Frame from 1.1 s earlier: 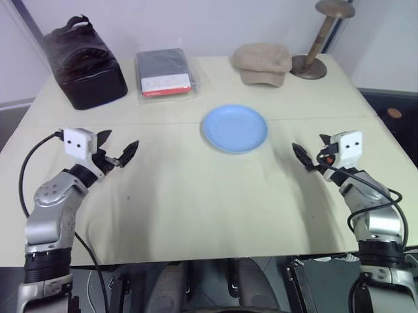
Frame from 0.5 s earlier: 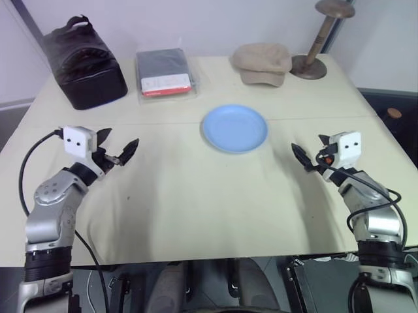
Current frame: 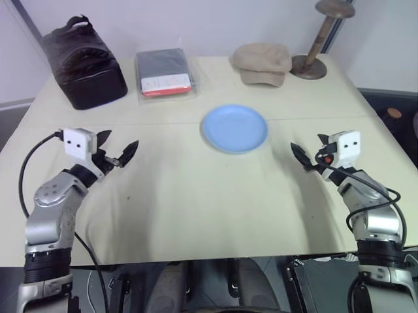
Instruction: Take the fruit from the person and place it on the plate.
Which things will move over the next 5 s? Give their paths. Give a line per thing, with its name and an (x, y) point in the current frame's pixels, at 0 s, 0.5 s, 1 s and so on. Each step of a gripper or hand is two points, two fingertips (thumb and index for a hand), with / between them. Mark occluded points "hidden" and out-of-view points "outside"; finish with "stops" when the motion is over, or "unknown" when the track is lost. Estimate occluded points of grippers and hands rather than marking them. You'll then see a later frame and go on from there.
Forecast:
yellow-orange cylindrical toy fruit: hidden hidden hidden (276, 65) (282, 66) (284, 67) (283, 70) (275, 75) (234, 113) (232, 134) (234, 138)
left gripper: (112, 130)/(138, 140) (123, 123)/(145, 138) (136, 114)/(154, 134) (150, 106)/(163, 131) (152, 103)/(166, 128) (151, 99)/(167, 123) (149, 99)/(166, 123) (146, 101)/(165, 125) (146, 110)/(165, 132) (143, 114)/(162, 134) (125, 113)/(148, 130)
right gripper: (291, 143)/(317, 134) (290, 142)/(317, 134) (290, 141)/(317, 133) (290, 140)/(317, 132) (282, 117)/(308, 108) (272, 86)/(298, 77) (262, 76)/(289, 67) (254, 81)/(280, 71) (220, 112)/(242, 104) (224, 113)/(245, 103) (249, 98)/(273, 83)
person's hand: outside outside outside (278, 52)/(257, 68) (283, 54)/(259, 69) (286, 55)/(259, 71) (287, 57)/(264, 69) (286, 56)/(277, 56) (398, 115)/(387, 109) (399, 116)/(388, 109) (400, 117)/(391, 110)

